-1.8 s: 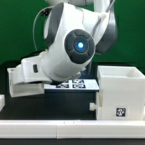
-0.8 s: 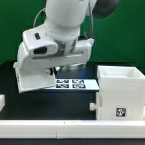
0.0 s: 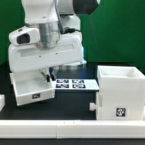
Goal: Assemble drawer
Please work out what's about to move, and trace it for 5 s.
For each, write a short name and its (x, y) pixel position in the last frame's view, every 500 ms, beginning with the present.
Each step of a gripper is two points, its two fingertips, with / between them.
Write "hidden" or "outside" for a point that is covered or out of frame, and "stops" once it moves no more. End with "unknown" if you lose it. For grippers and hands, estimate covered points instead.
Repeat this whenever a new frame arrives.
small white drawer with knob: (32, 86) (27, 90) (31, 94) (30, 96) (30, 97) (30, 97) (30, 97) (30, 96) (30, 96) (34, 91) (44, 87)
gripper: (49, 81)/(50, 81) (43, 86)/(44, 86) (47, 89)/(48, 89) (42, 90)/(54, 89) (40, 91)/(62, 88) (40, 92)/(61, 89) (31, 93)/(53, 90) (34, 96)/(54, 93) (43, 95)/(46, 94) (46, 87)/(47, 87) (51, 83)/(52, 83)

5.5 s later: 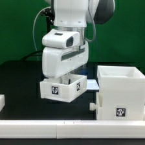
small white drawer with knob: (64, 88) (62, 87) (68, 90) (71, 91) (82, 93) (83, 92) (86, 90) (89, 91) (88, 92) (93, 93) (92, 93)
large white drawer housing: (121, 94) (121, 94) (121, 94) (122, 94) (123, 94) stops
gripper: (67, 84)/(67, 84) (64, 85)/(64, 84) (66, 86)/(66, 86) (67, 89)/(67, 89) (71, 90)/(71, 89) (72, 88)/(71, 87) (74, 87)/(74, 86) (77, 87)/(77, 87) (77, 88)/(77, 87) (81, 89)/(81, 89) (81, 89)/(81, 89)

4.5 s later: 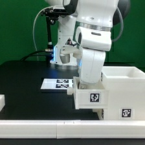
small white drawer with knob: (93, 93) (92, 93) (99, 93) (99, 93) (99, 93) (99, 93) (100, 93) (105, 93) (111, 93) (118, 93) (119, 93)
gripper: (81, 89)/(81, 89) (81, 89)/(81, 89) (87, 89)/(87, 89) (87, 91)/(86, 87) (84, 76)/(81, 68) (49, 89)/(50, 79) (73, 93)/(73, 83) (88, 94)/(85, 84) (83, 96)/(81, 86) (98, 94)/(94, 85) (87, 94)/(85, 85)

